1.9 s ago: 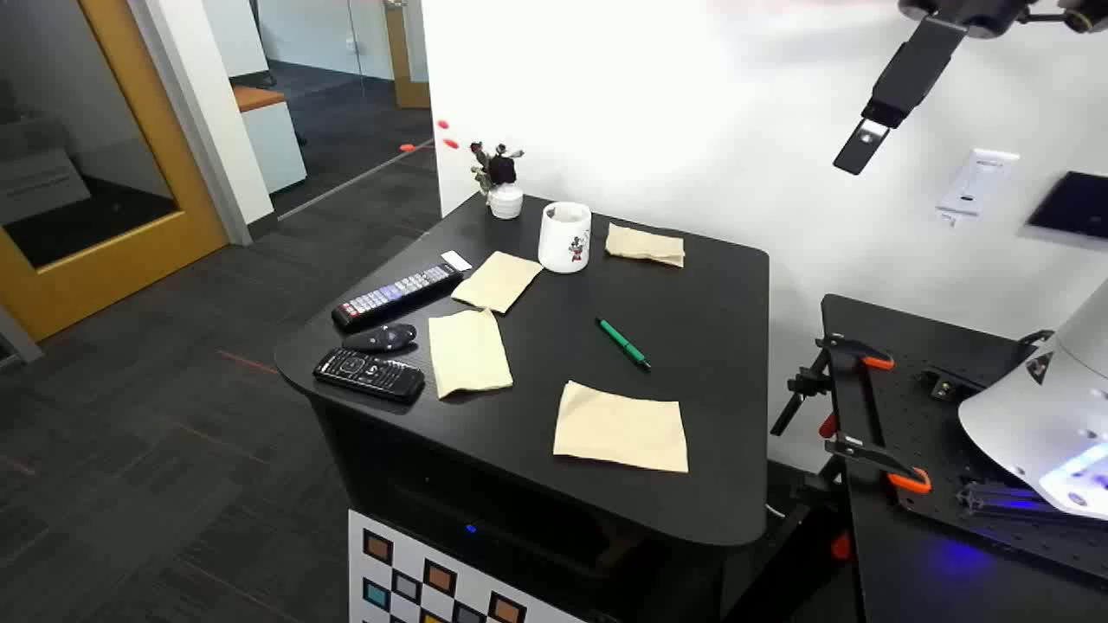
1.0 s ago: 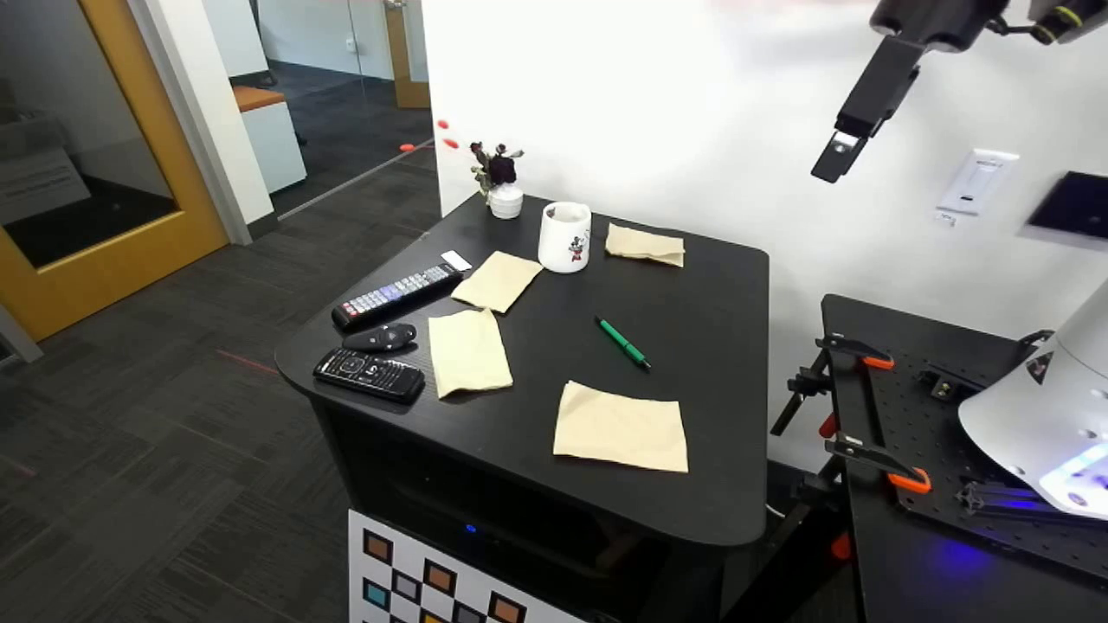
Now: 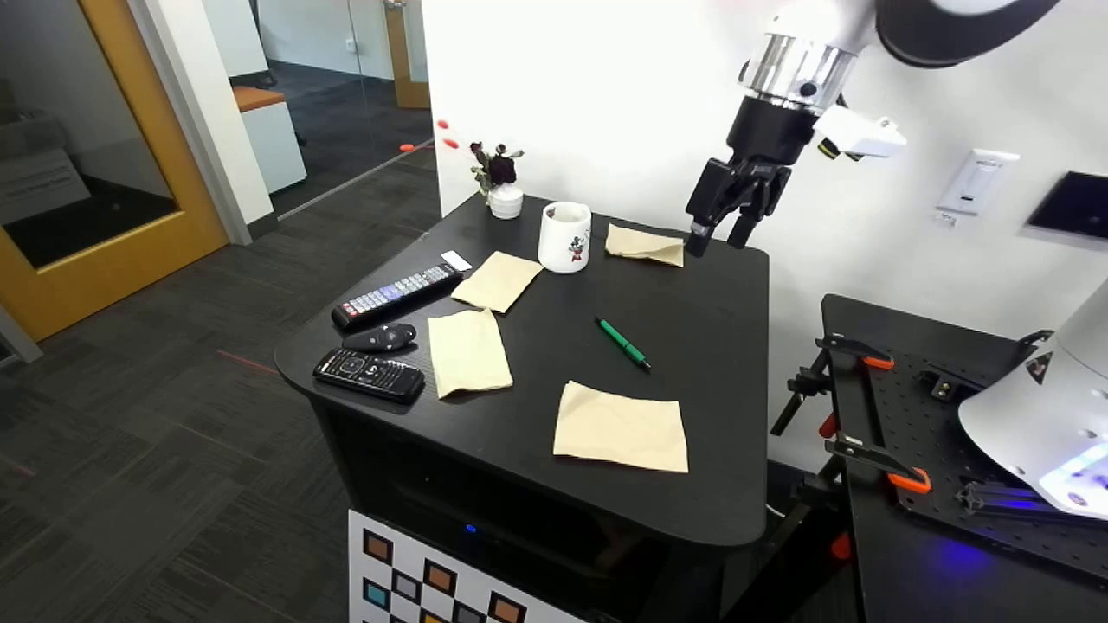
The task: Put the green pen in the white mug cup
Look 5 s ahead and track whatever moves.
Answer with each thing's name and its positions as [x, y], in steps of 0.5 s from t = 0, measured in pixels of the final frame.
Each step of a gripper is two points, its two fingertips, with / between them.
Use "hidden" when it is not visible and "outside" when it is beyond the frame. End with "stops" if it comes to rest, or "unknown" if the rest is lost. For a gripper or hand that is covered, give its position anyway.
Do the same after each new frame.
green pen: [623, 343] [623, 343] [623, 343] [623, 343] [623, 343] [623, 343] [621, 343] [616, 345] [610, 346] [601, 264] [601, 217]
gripper: [731, 245]/[694, 252] [688, 268]/[644, 276] [652, 275]/[608, 282] [636, 286]/[594, 297] [627, 301]/[586, 315] [623, 313]/[582, 330] [622, 318]/[584, 334] [605, 330]/[590, 337] [596, 329]/[590, 332] [586, 240]/[580, 241] [584, 183]/[578, 183]

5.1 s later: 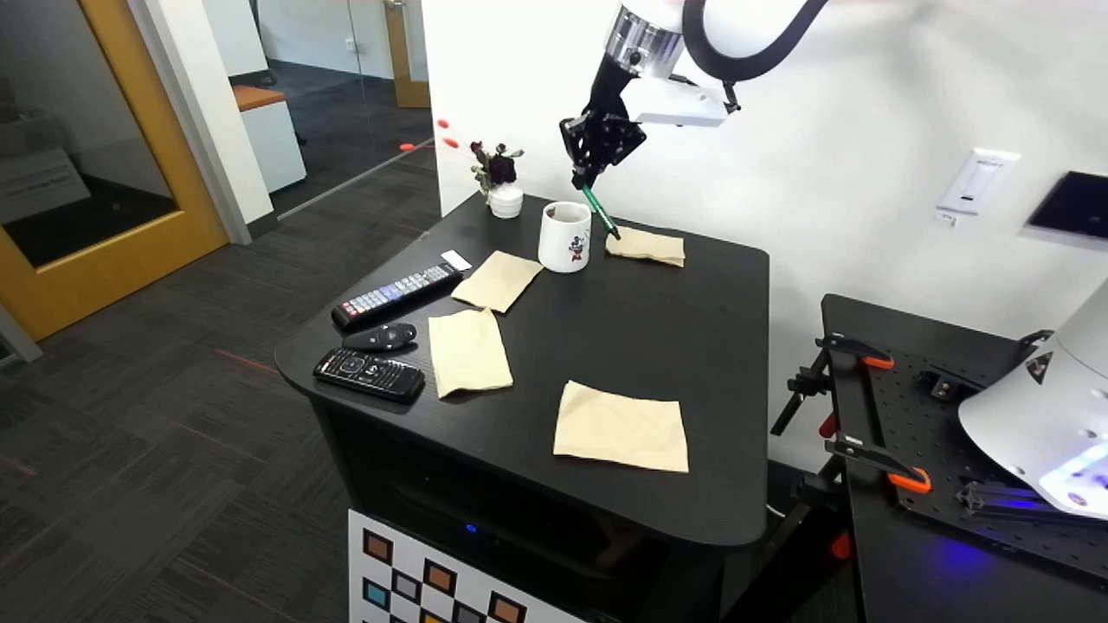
green pen: [601, 211] [600, 212] [589, 197] [589, 187] [586, 174] [583, 168] [580, 168] hidden hidden hidden hidden
gripper: [584, 184]/[578, 184] [587, 185]/[581, 186] [583, 167]/[577, 167] [583, 152]/[577, 152] [587, 136]/[581, 137] [582, 129]/[576, 129] [579, 131]/[573, 132] [573, 134]/[567, 135] [566, 151]/[559, 152] [562, 168]/[556, 170] [561, 186]/[556, 187]

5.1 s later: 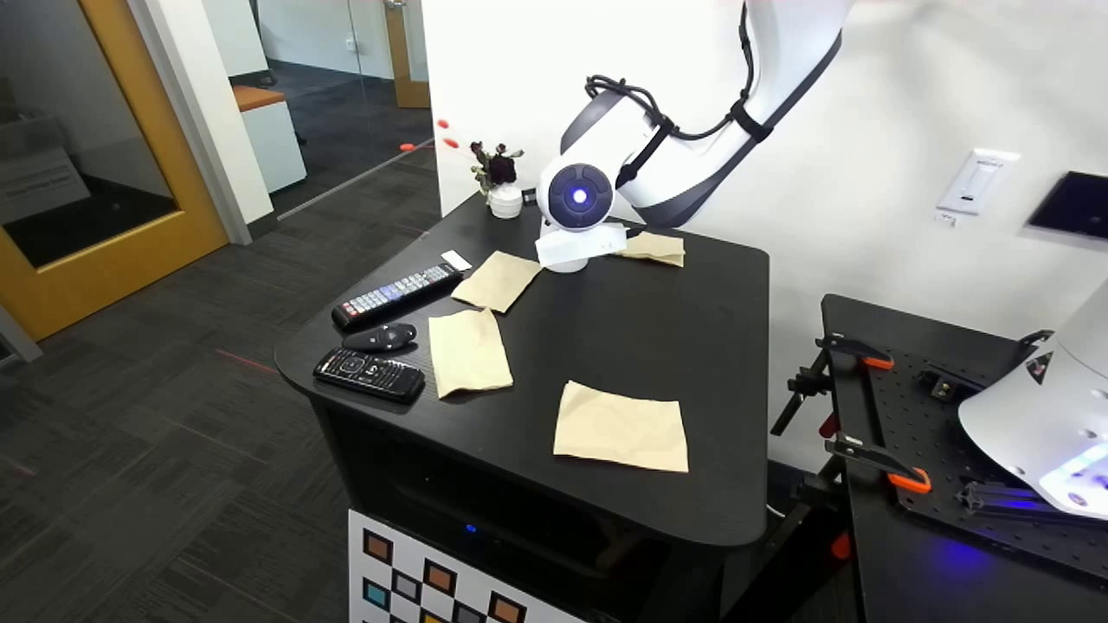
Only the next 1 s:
gripper: [561, 191]/[554, 192] [569, 188]/[544, 194] [580, 179]/[534, 188]

